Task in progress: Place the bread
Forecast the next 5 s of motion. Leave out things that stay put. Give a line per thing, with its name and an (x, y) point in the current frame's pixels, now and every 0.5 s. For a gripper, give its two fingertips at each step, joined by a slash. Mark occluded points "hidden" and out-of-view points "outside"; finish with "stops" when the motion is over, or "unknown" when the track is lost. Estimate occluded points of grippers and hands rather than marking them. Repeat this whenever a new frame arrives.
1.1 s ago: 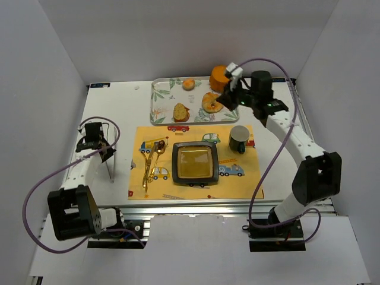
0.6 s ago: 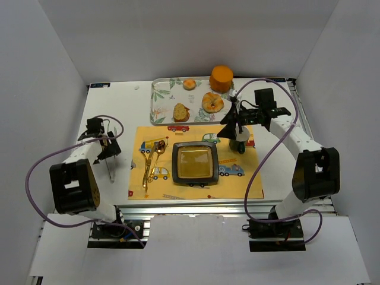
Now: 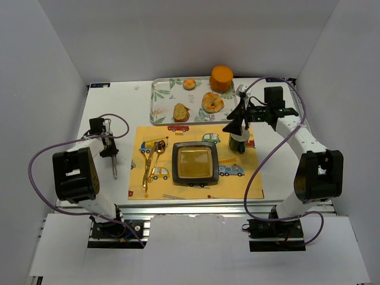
metal tongs: (112, 150) (123, 129) (171, 107) (185, 105) (190, 107) (191, 108) (192, 110) (194, 113) (194, 115) (195, 116) (192, 111)
robot's left gripper: (111, 155)/(114, 154) (125, 130)/(127, 129) (170, 111)/(174, 109) (185, 108)/(190, 105) (189, 110)/(195, 108) (190, 111)/(196, 108) (190, 114)/(197, 111) (193, 116)/(198, 114) (195, 121)/(198, 119) (196, 119)/(198, 118) (194, 111)/(197, 110)
robot's right gripper: (222, 129)/(226, 118) (228, 126)/(233, 116) (230, 123)/(236, 113) (233, 124)/(239, 114) (236, 124)/(242, 114) stops

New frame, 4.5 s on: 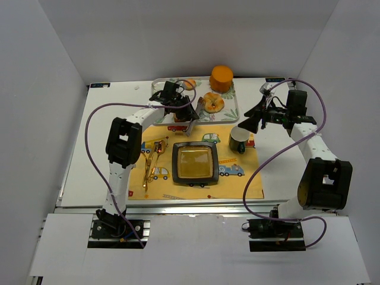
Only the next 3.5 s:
round bagel bread: (213, 103) (211, 99) (207, 105) (201, 134) (198, 153) (196, 157) (194, 160) (194, 160)
metal tongs: (195, 116) (192, 111) (185, 116) (173, 145) (169, 161) (165, 157) (159, 149) (127, 147)
robot's left gripper: (196, 119)/(198, 118) (194, 111)/(197, 109) (188, 117)/(190, 116) (174, 150)/(176, 149) (173, 166)/(175, 164) (170, 165)/(175, 163) (160, 148)/(161, 148) (118, 148)/(120, 147)
robot's right gripper: (238, 124)/(244, 115) (238, 124)/(243, 115) (238, 125)/(243, 115) (238, 125)/(244, 115) (238, 124)/(243, 114) (238, 124)/(243, 114) (238, 125)/(243, 115) (231, 130)/(235, 118)

